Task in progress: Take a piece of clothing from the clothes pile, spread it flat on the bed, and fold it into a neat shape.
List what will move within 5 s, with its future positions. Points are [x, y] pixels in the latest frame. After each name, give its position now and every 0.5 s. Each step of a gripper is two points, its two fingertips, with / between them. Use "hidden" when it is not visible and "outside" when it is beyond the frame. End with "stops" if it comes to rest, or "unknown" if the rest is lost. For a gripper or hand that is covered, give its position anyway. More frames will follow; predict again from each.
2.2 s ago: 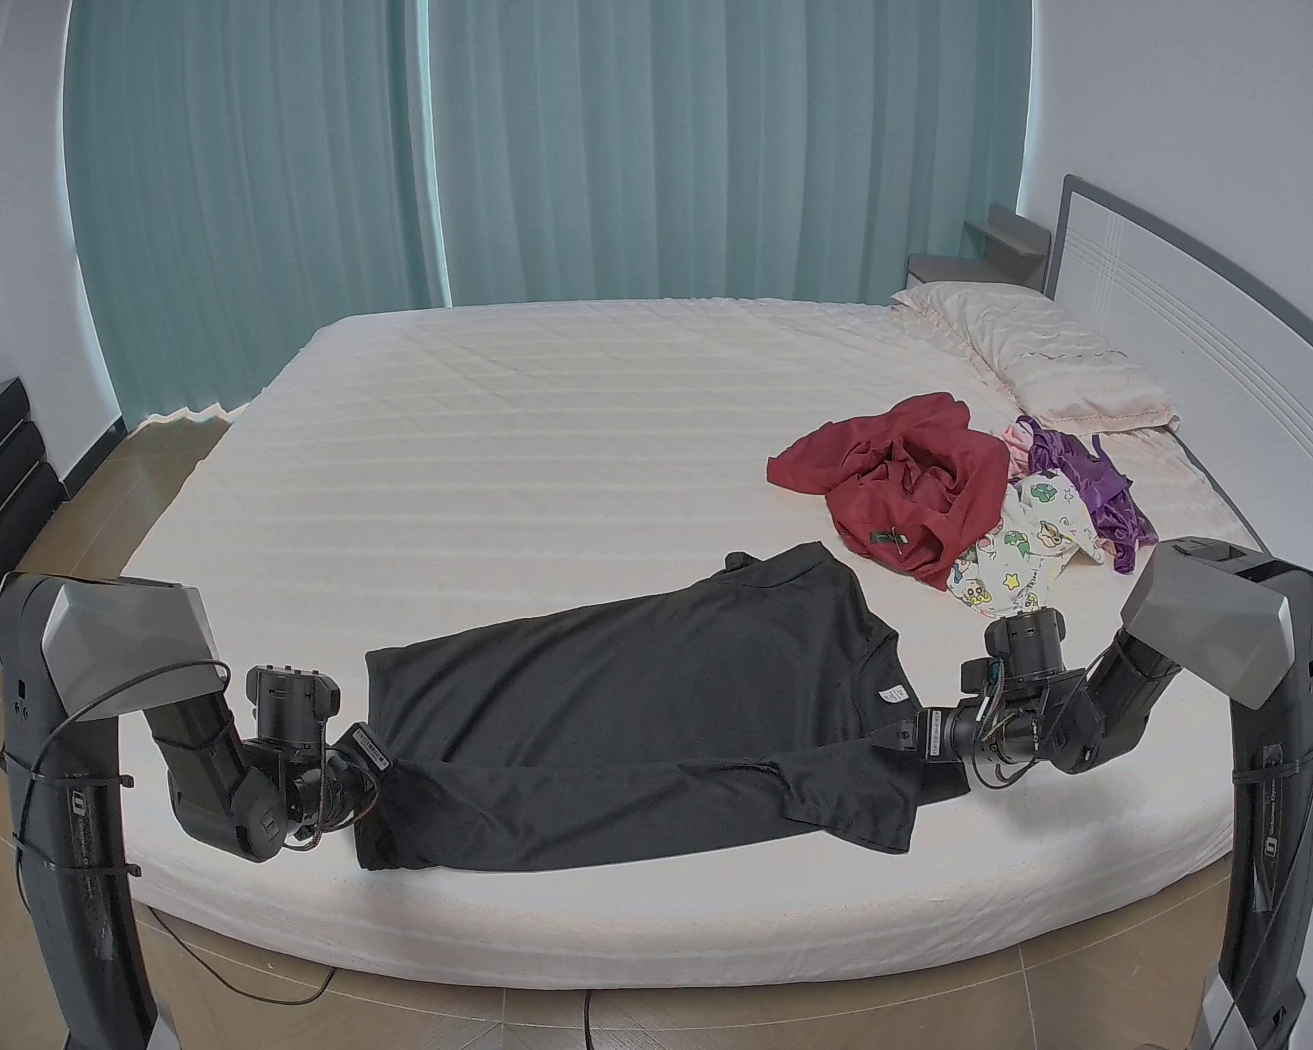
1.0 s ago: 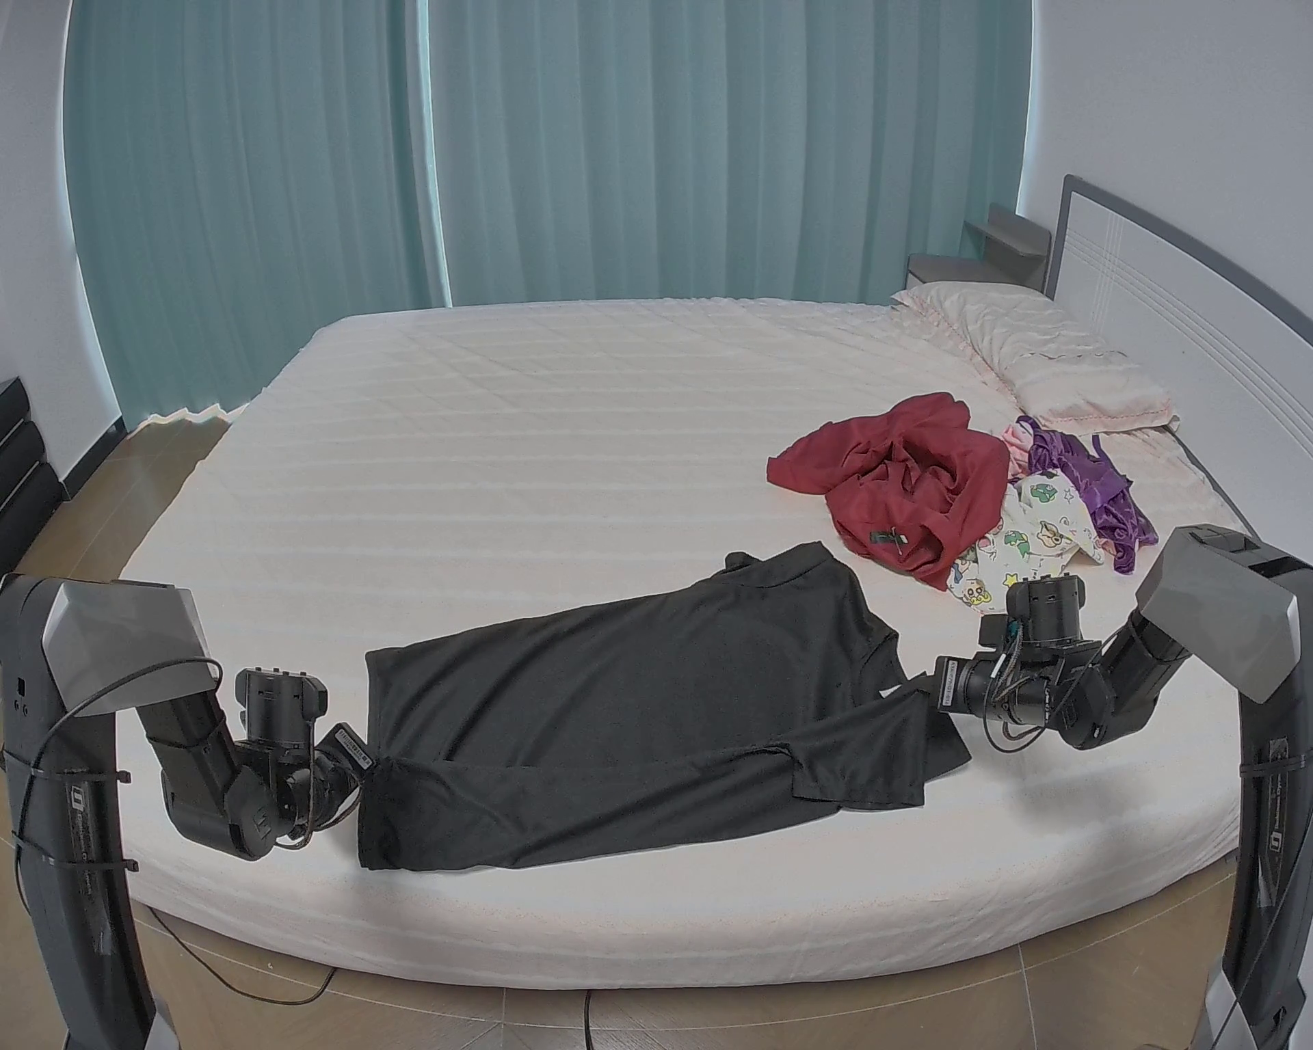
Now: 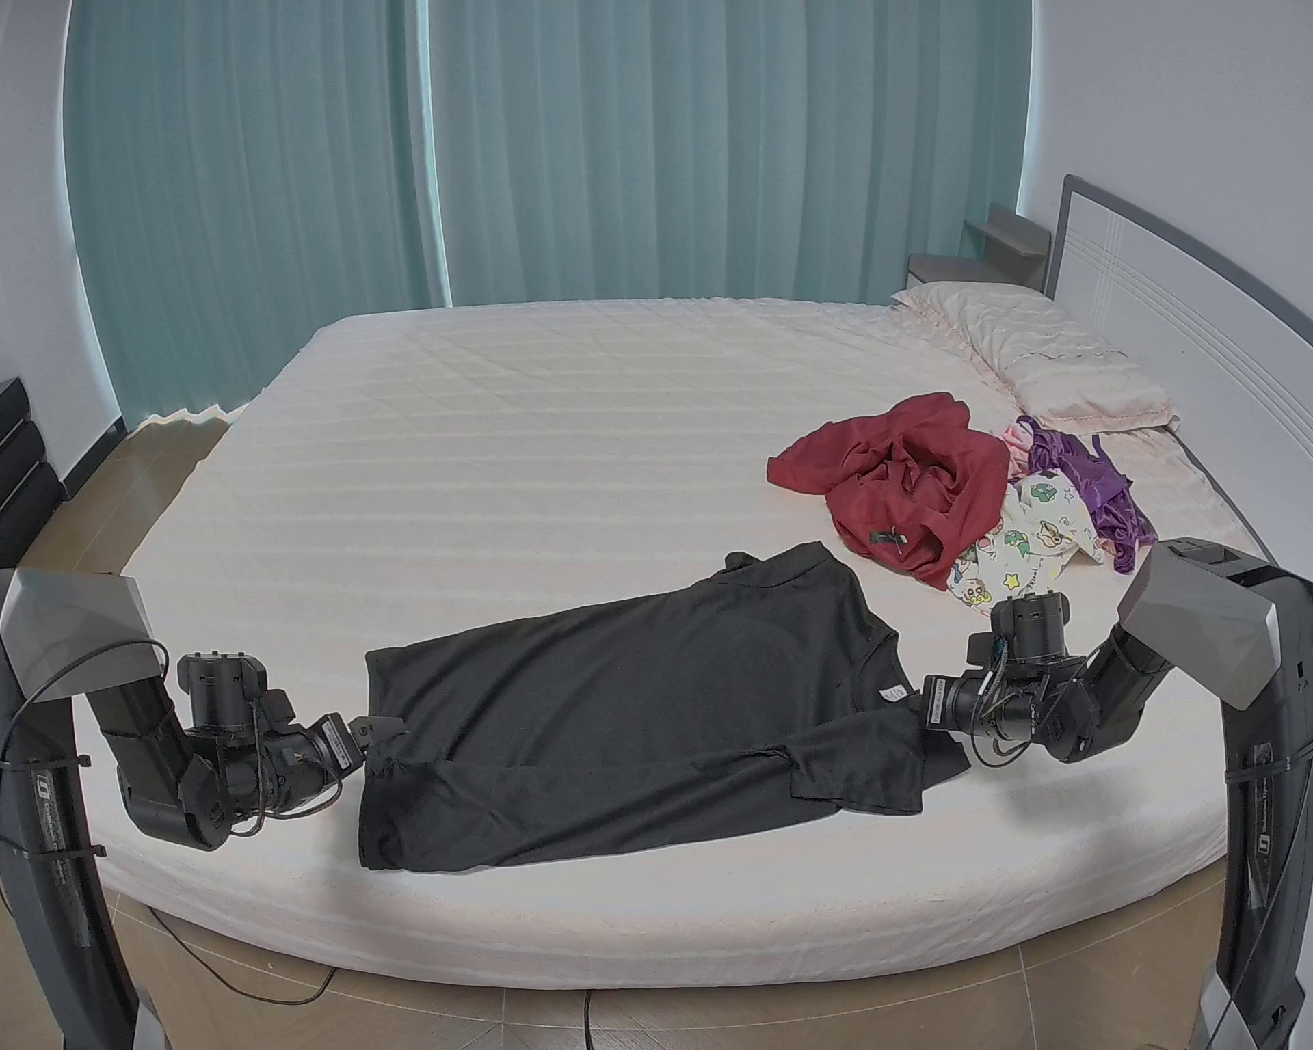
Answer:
black T-shirt: [665, 722] [665, 722] [665, 722] [665, 722] [663, 721] [656, 720] [654, 720] [654, 720] [654, 727] [653, 764] [652, 791]
robot's left gripper: [346, 765]/[401, 727] [368, 770]/[429, 750] [363, 765]/[423, 744] [356, 768]/[420, 753] [371, 764]/[375, 763] [342, 763]/[346, 762] [344, 776]/[348, 774] [318, 797]/[381, 775] [306, 804]/[363, 764] stops
robot's right gripper: [913, 699]/[917, 700] [909, 707]/[913, 707] [910, 713]/[914, 713] [909, 716]/[913, 716] [909, 707]/[913, 707] [907, 674]/[911, 675] [903, 681]/[907, 681] [871, 676]/[936, 683] [909, 669]/[968, 713] [908, 688]/[962, 739] [906, 700]/[961, 749]

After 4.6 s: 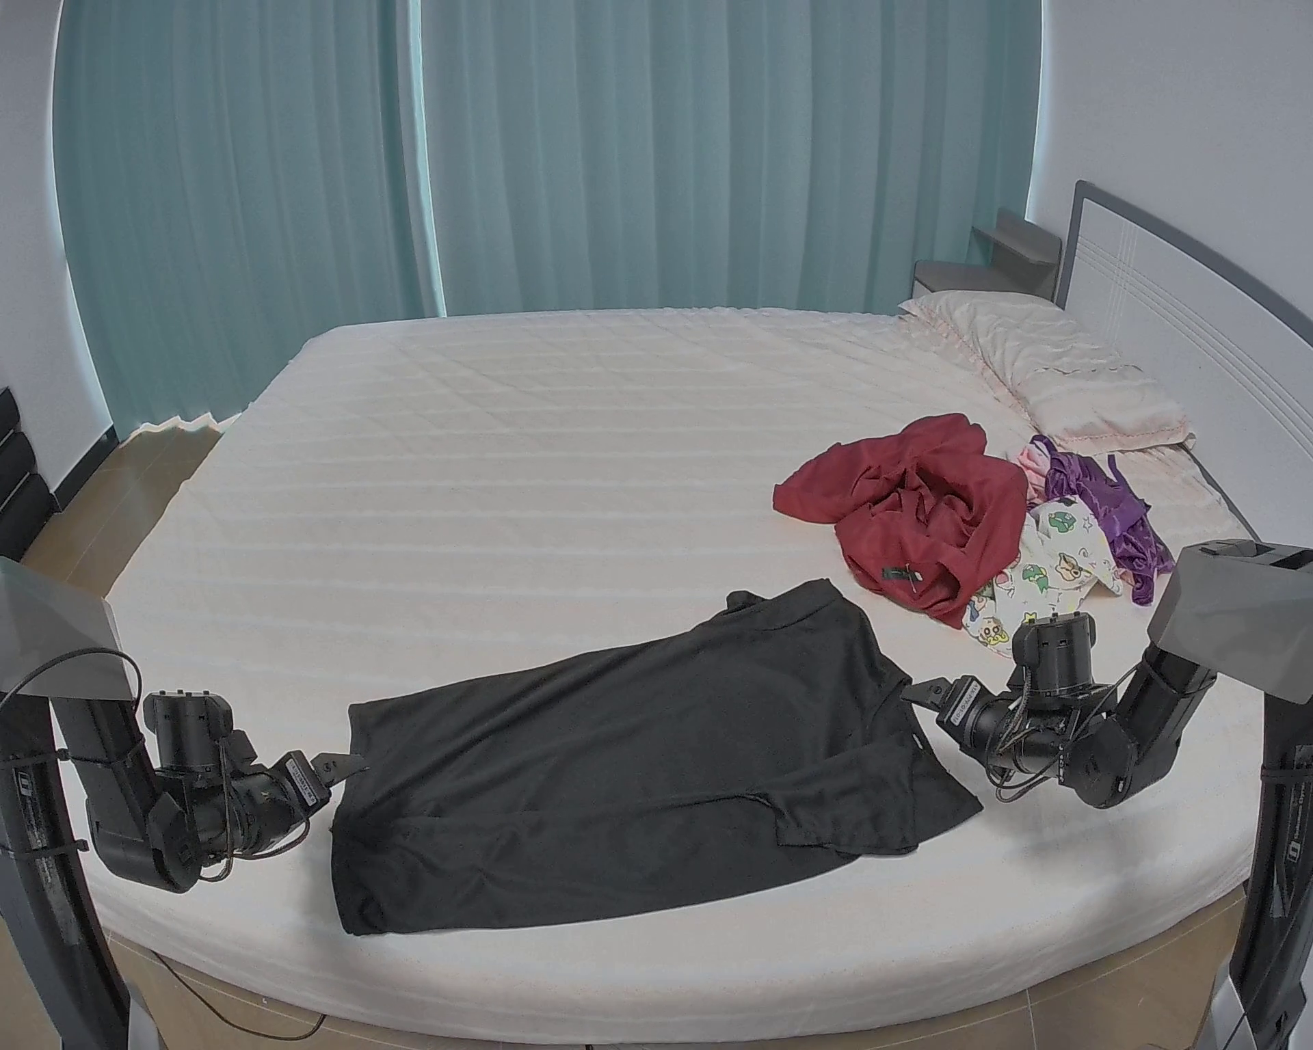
black T-shirt: [652, 771] [652, 796] [651, 822] [650, 837] [650, 837] [650, 836] [649, 835] [649, 833] [650, 832] stops
robot's left gripper: [306, 808]/[360, 763] [307, 813]/[359, 765] [311, 810]/[363, 763] [318, 768]/[375, 723] [358, 756]/[363, 752] [336, 724]/[339, 722] [307, 725]/[311, 722] stops
robot's right gripper: [908, 693]/[962, 743] [906, 700]/[961, 750] [903, 706]/[958, 755] [897, 707]/[953, 754] [895, 707]/[952, 752] [889, 704]/[952, 741] [859, 631]/[925, 663] [823, 638]/[890, 646] [798, 635]/[861, 640] [836, 628]/[840, 629] [857, 607]/[860, 608]

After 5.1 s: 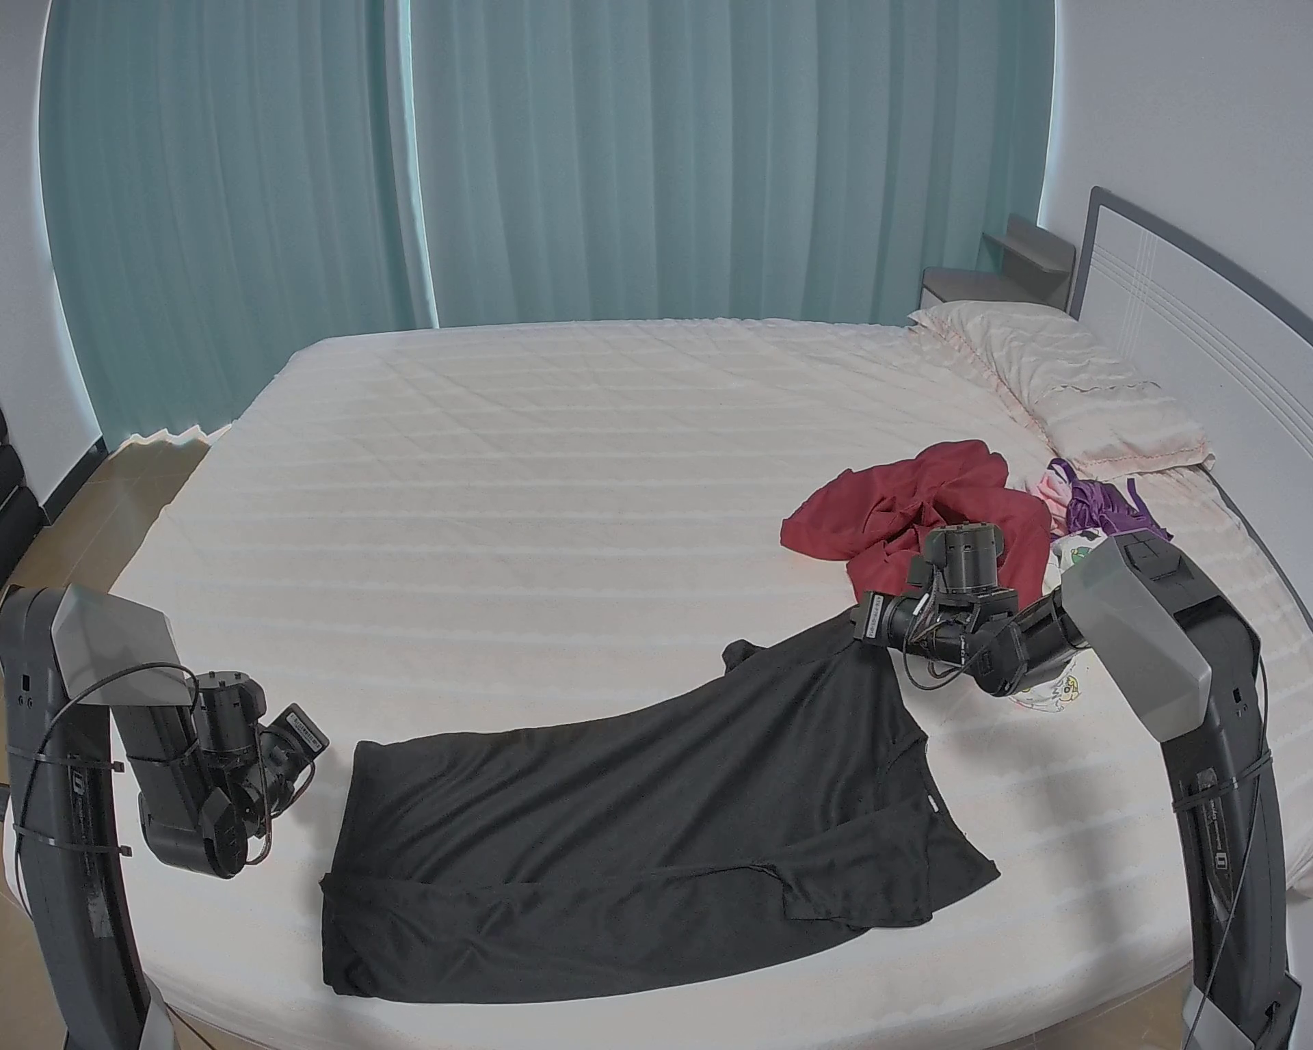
black T-shirt: [661, 829] [661, 830] [661, 831] [661, 831] [661, 831] [646, 822] [640, 816] [634, 812] [634, 816] [634, 828] [644, 851]
robot's left gripper: [300, 730]/[303, 728] [316, 719]/[320, 715] [332, 739]/[387, 704] [349, 746]/[407, 725] [380, 738]/[384, 737] [341, 713]/[345, 712] [319, 712]/[323, 711] [298, 708]/[301, 706] [296, 716]/[300, 714] [296, 727]/[300, 727] [302, 776]/[305, 776]
robot's right gripper: [860, 611]/[864, 612] [874, 628]/[878, 629] [873, 642]/[876, 643] [872, 642]/[876, 643] [872, 642]/[876, 643] [875, 632]/[879, 632] [875, 612]/[878, 613] [865, 607]/[869, 608] [878, 618]/[882, 618] [897, 628]/[901, 628] [915, 700]/[920, 700]

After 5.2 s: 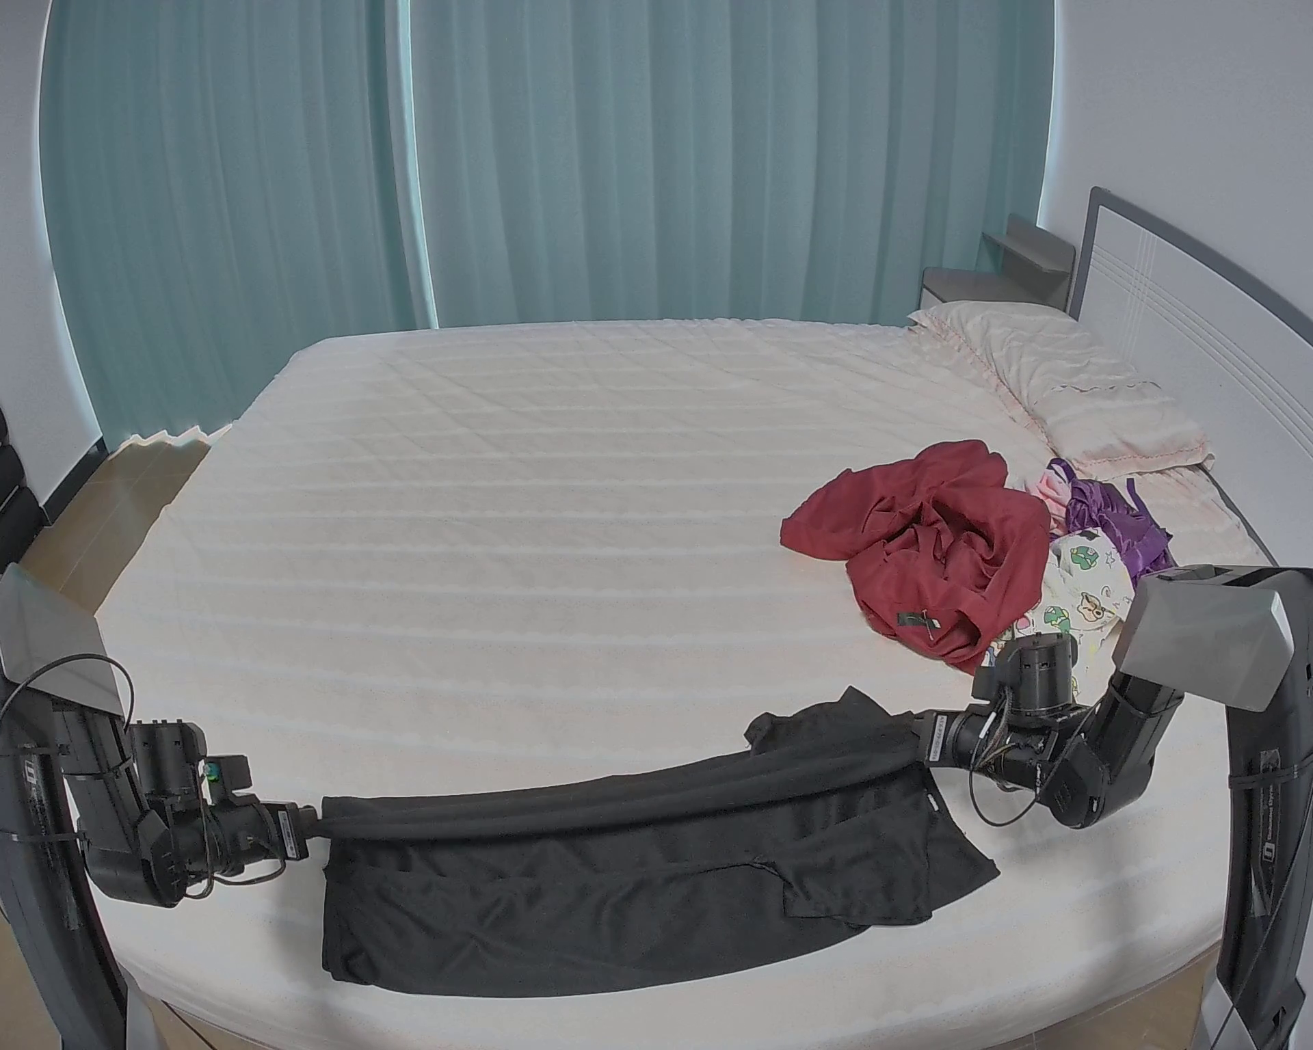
robot's left gripper: [307, 812]/[311, 812] [310, 845]/[323, 846] [282, 885]/[351, 888] [289, 828]/[341, 782] [331, 843]/[393, 805] [349, 831]/[353, 829] [340, 800]/[343, 798] [331, 798]/[340, 790] [312, 823]/[363, 778] stops
robot's right gripper: [923, 721]/[927, 721] [928, 764]/[935, 765] [905, 755]/[976, 759] [887, 718]/[949, 751] [895, 726]/[952, 765] [893, 739]/[952, 777] [889, 751]/[949, 787] [882, 750]/[942, 787] [919, 780]/[922, 781] [924, 799]/[928, 800] [931, 811]/[938, 813]

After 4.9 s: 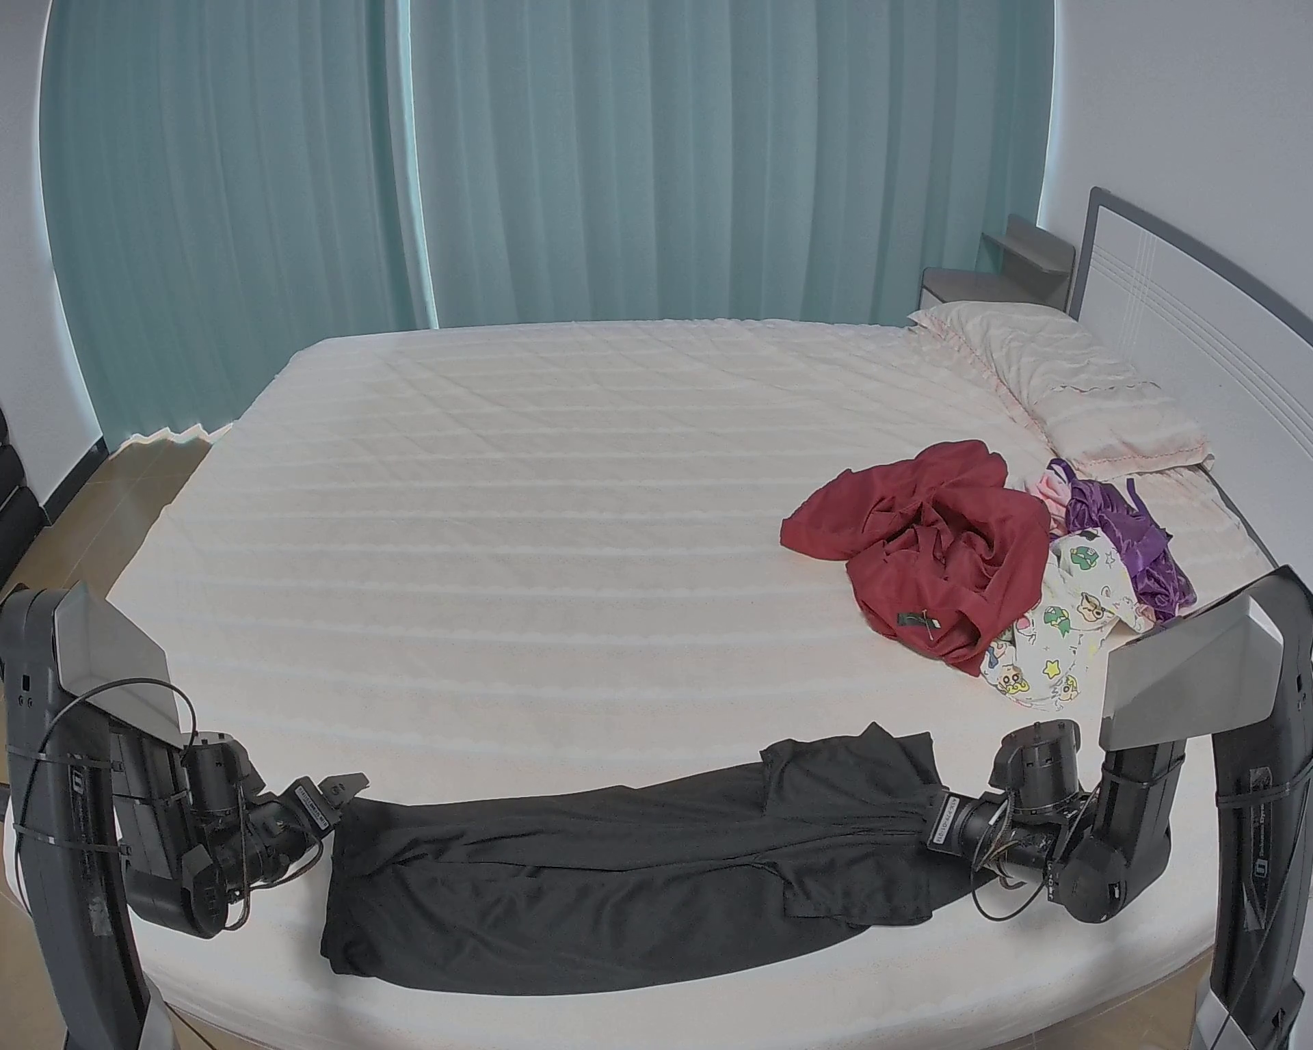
black T-shirt: [648, 870] [648, 870] [648, 870] [648, 870] [648, 870] [648, 870] [648, 870] [648, 870] [648, 859] [648, 846] [648, 839]
robot's left gripper: [312, 825]/[363, 780] [312, 825]/[363, 780] [312, 825]/[363, 781] [312, 826]/[363, 781] [312, 826]/[363, 781] [312, 827]/[363, 782] [319, 833]/[371, 791] [319, 836]/[372, 794] [310, 846]/[362, 802] [313, 863]/[367, 820] [320, 868]/[375, 827]
robot's right gripper: [930, 810]/[934, 811] [904, 777]/[975, 797] [860, 747]/[926, 764] [857, 759]/[919, 771] [900, 775]/[904, 775] [916, 788]/[919, 788] [915, 797]/[919, 798] [881, 763]/[946, 771] [833, 777]/[910, 786] [871, 824]/[942, 858] [860, 853]/[934, 883]

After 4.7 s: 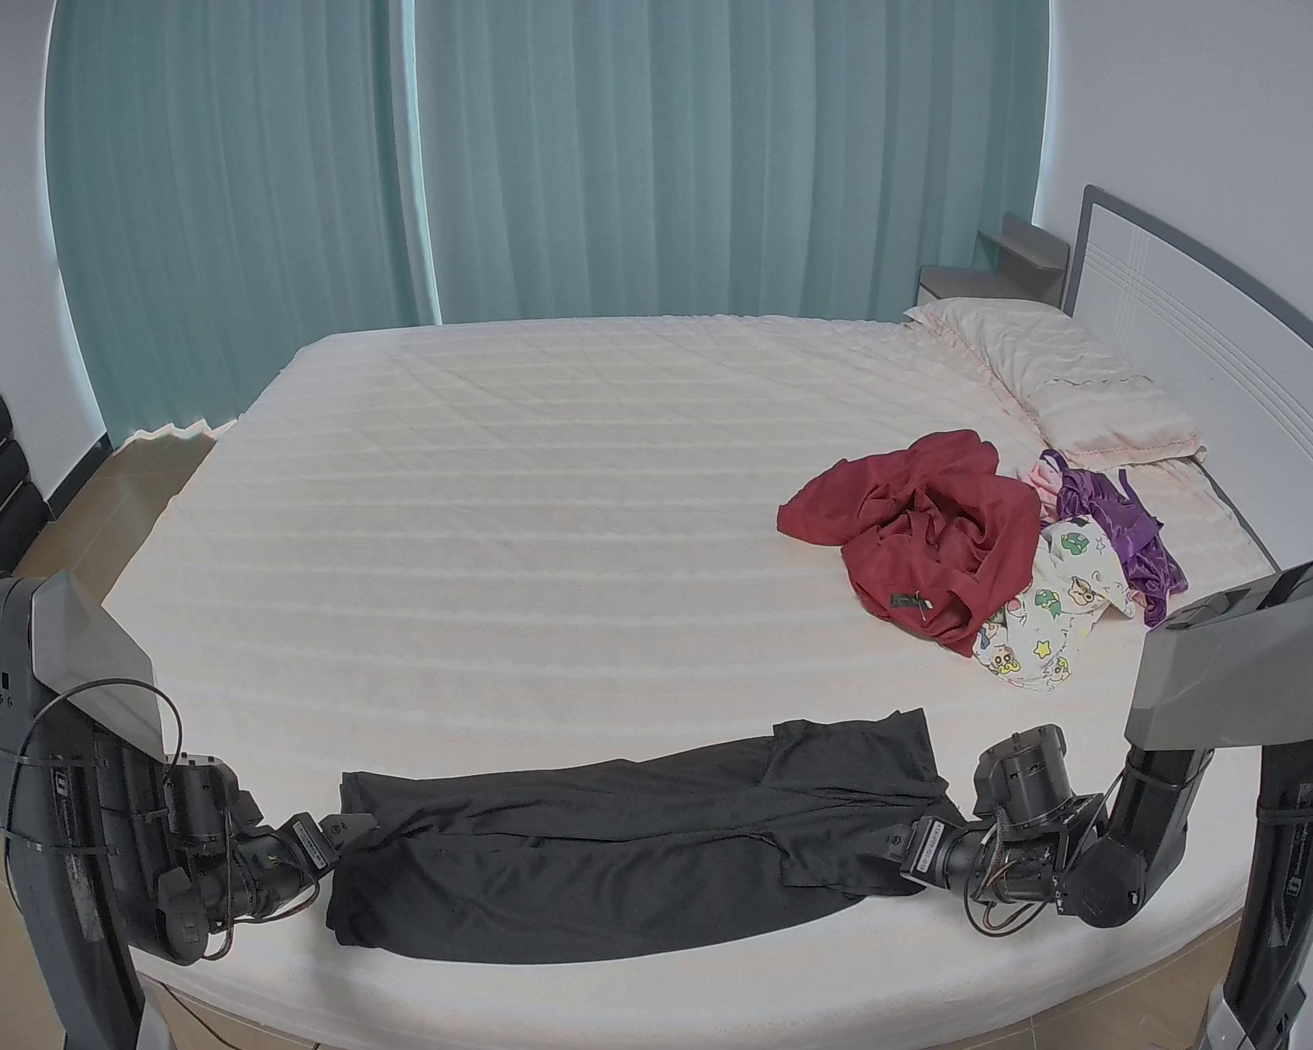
robot's left gripper: [316, 866]/[371, 823] [320, 868]/[376, 827] [318, 864]/[373, 822] [319, 866]/[375, 825] [319, 868]/[376, 827] [322, 882]/[383, 850] [347, 891]/[373, 884] [337, 920]/[342, 920] [320, 912]/[340, 910] [297, 866]/[362, 837] [326, 817]/[390, 783]
robot's right gripper: [864, 841]/[936, 872] [861, 851]/[926, 879] [907, 881]/[912, 882] [944, 875]/[948, 875] [958, 869]/[962, 869] [916, 841]/[993, 855] stops

